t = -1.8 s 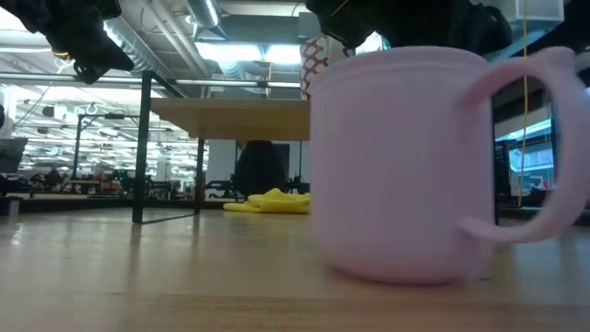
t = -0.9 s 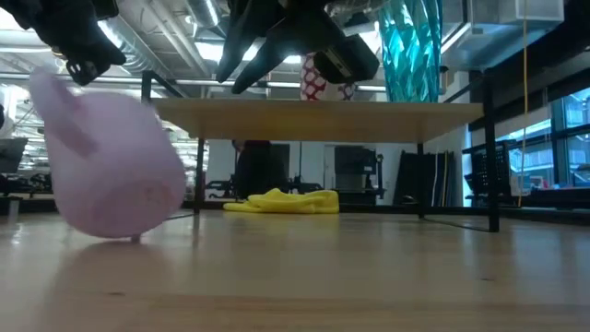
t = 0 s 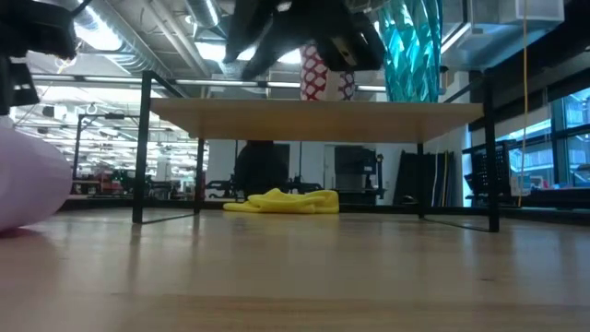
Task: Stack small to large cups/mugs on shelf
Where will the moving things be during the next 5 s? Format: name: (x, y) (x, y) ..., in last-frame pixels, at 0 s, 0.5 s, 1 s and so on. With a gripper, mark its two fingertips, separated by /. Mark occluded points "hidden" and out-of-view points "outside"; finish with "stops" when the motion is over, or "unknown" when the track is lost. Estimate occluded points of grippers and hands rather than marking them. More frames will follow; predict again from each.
robot's left gripper: (1, 112)/outside outside outside outside (18, 129)/(0, 121) (19, 78)/(12, 58) (45, 131)/(46, 120) (63, 0)/outside outside outside outside
robot's right gripper: (223, 66)/(238, 79) outside outside outside outside outside outside outside outside outside outside

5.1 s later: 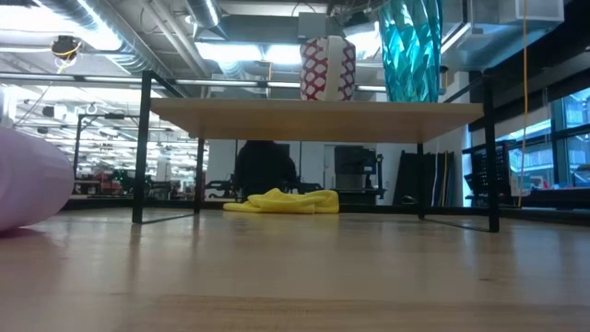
robot's left gripper: outside outside (49, 48)/(41, 36) (44, 115)/(42, 111) (60, 108)/(59, 103) (48, 108)/(48, 95) outside (17, 139)/(3, 110) (1, 126)/outside outside outside

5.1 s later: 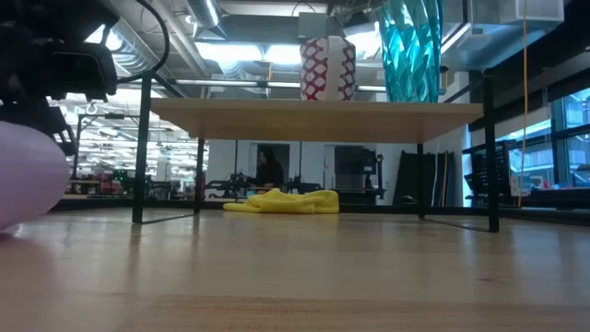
pink mug: (5, 172) (3, 173) (6, 167) (56, 112) (106, 56) (157, 1) (207, 12) (232, 41) (235, 61) (230, 67) (228, 72)
robot's left gripper: outside outside outside outside outside outside outside (262, 23)/(263, 23) (264, 54)/(266, 54) (255, 62)/(256, 62) (254, 67)/(255, 67)

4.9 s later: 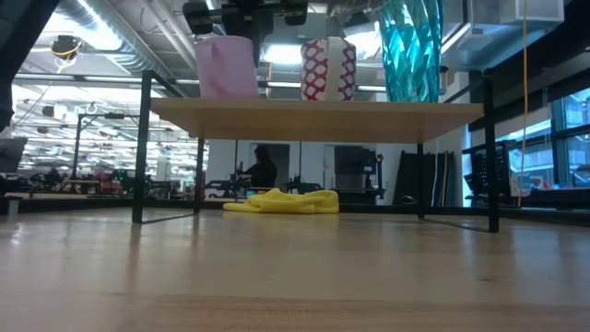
pink mug: (227, 72) (231, 75) (241, 74) (249, 74) stops
robot's left gripper: (254, 67)/(255, 66) (250, 66)/(258, 65) (266, 61)/(274, 59) (274, 61)/(282, 58) outside outside outside outside outside outside outside

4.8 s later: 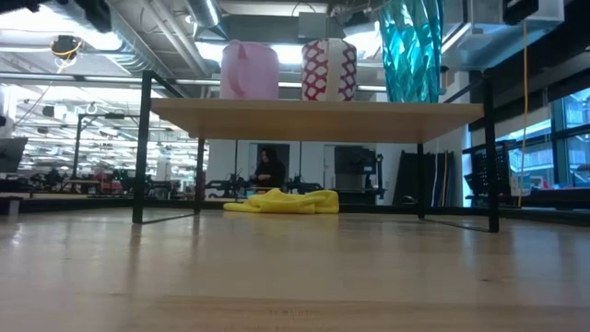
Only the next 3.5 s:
robot's left gripper: outside outside (93, 6)/outside (82, 29)/(67, 19) (86, 31)/(72, 22) stops

